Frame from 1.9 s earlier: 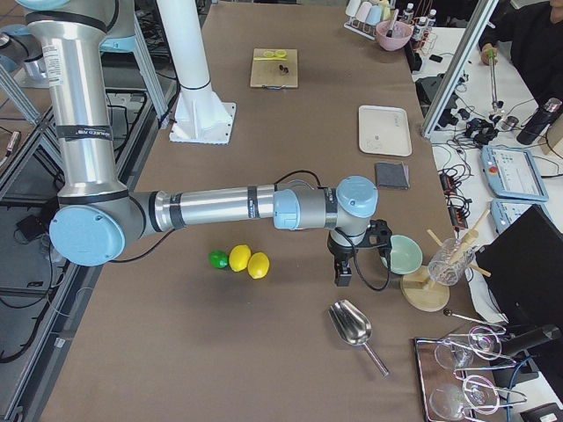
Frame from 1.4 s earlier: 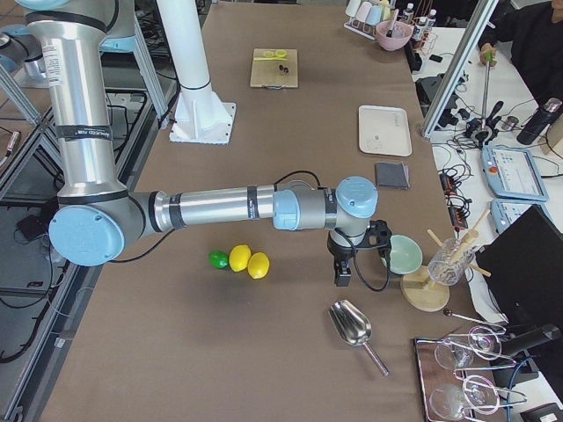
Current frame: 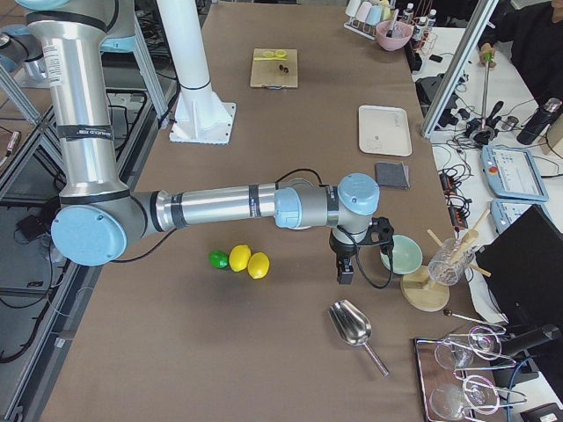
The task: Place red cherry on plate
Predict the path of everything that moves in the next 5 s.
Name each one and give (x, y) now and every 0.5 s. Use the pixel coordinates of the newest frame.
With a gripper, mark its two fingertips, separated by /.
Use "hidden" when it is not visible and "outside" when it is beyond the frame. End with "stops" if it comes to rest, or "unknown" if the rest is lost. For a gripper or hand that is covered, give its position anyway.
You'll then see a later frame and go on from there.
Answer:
robot's right gripper: (337, 250)/(341, 280) (337, 249)/(341, 279) (337, 249)/(341, 279) (337, 249)/(341, 279) (338, 246)/(342, 275) (336, 219)/(343, 246) (323, 196)/(332, 220) (307, 205)/(314, 227) (301, 218)/(308, 239) (302, 224)/(305, 234) (308, 222)/(308, 223)

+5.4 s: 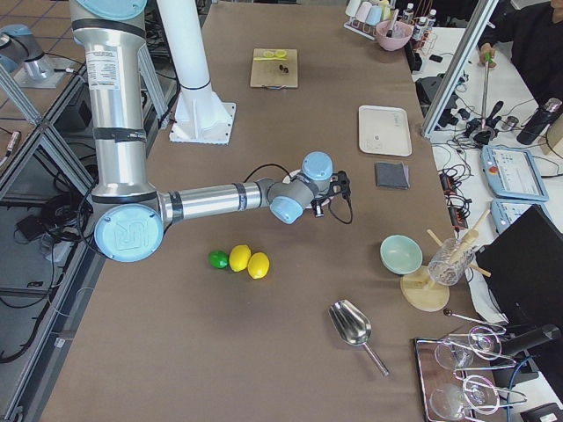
round cream plate: (306, 187) (311, 153) (314, 121) (303, 119) stops
robot's left gripper: outside outside outside outside outside outside/(338, 1) (322, 21)/(320, 26) (305, 45)/(299, 51) (293, 62)/(285, 68) (290, 66)/(282, 72) (287, 68)/(284, 71)
robot's right gripper: (315, 207)/(315, 208) (327, 168)/(327, 170) (314, 134)/(314, 135) (305, 131)/(305, 131) (304, 132)/(304, 135) (314, 123)/(314, 139) (332, 143)/(334, 162) (340, 174)/(343, 196) (341, 181)/(344, 203) stops

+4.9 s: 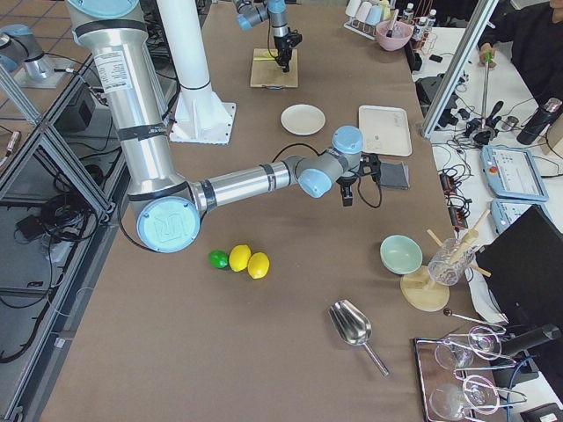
dark red cherry pair: (284, 69) (291, 65) (297, 61) (301, 70) (303, 91) (304, 112) (306, 121) stops
robot's left gripper: (288, 68)/(284, 71) (285, 66)/(284, 67) (295, 59)/(294, 59) (312, 68)/(312, 68) (313, 96)/(312, 96) (308, 113)/(307, 114) (309, 112)/(305, 117) (332, 86)/(329, 92) (355, 38)/(354, 46) outside/(353, 10) outside
robot's right gripper: (342, 180)/(346, 203) (343, 180)/(346, 202) (343, 179)/(346, 202) (343, 179)/(347, 202) (343, 179)/(347, 202) (344, 179)/(347, 202) (344, 179)/(347, 201) (347, 183)/(350, 206) (351, 206)/(355, 230) (344, 246)/(348, 274) (333, 265)/(336, 295)

